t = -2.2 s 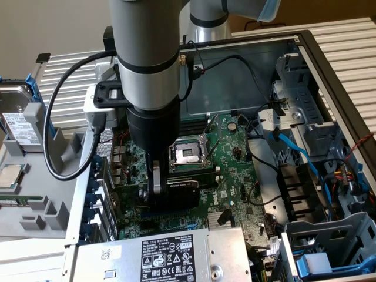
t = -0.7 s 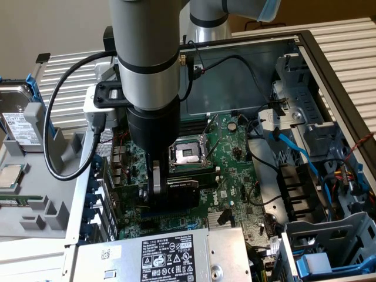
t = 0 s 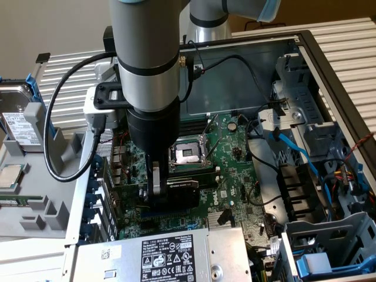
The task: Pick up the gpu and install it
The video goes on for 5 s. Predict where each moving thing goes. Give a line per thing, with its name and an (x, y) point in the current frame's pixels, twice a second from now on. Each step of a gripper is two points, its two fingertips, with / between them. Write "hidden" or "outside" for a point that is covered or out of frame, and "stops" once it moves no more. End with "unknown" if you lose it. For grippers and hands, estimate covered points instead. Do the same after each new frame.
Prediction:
black robot gripper: (159, 203)/(159, 195) (159, 204)/(159, 194) (159, 204)/(159, 192) (159, 202)/(158, 189) (159, 200)/(158, 186) (158, 195)/(158, 182) (158, 191)/(157, 178) (157, 187)/(157, 174) (157, 183)/(156, 170) stops

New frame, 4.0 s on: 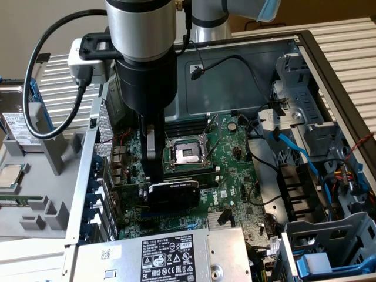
black robot gripper: (157, 183)/(156, 170) (157, 182)/(156, 171) (156, 180)/(156, 172) (156, 179)/(156, 173) (156, 178)/(156, 174) (155, 178)/(155, 175) (155, 178)/(155, 175) (154, 179)/(154, 176) (153, 180)/(153, 177) stops

